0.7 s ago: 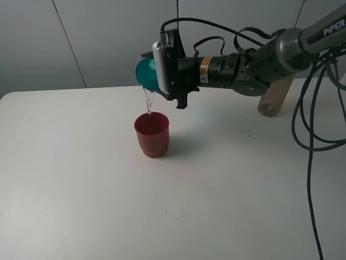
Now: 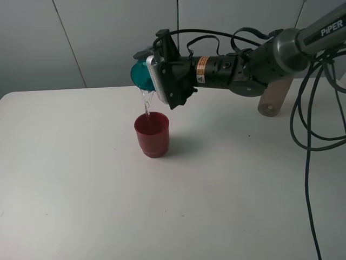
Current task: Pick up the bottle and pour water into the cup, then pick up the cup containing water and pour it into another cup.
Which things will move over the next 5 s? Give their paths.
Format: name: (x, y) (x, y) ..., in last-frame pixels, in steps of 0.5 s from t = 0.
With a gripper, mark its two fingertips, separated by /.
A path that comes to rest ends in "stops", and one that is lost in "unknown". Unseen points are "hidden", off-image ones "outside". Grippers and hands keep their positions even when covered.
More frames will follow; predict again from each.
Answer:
teal translucent cup: (145, 73) (144, 70) (143, 67) (152, 65) (175, 64) (198, 63) (224, 84) (239, 109) (239, 115) (237, 118) (237, 118)
black robot gripper: (146, 85)/(134, 56) (146, 81)/(131, 57) (146, 77)/(129, 58) (153, 73)/(141, 58) (168, 71)/(171, 57) (183, 69)/(202, 55) (207, 86)/(231, 74) (222, 107)/(245, 98) (221, 113)/(244, 105) (218, 117)/(246, 107) (218, 126)/(251, 112)

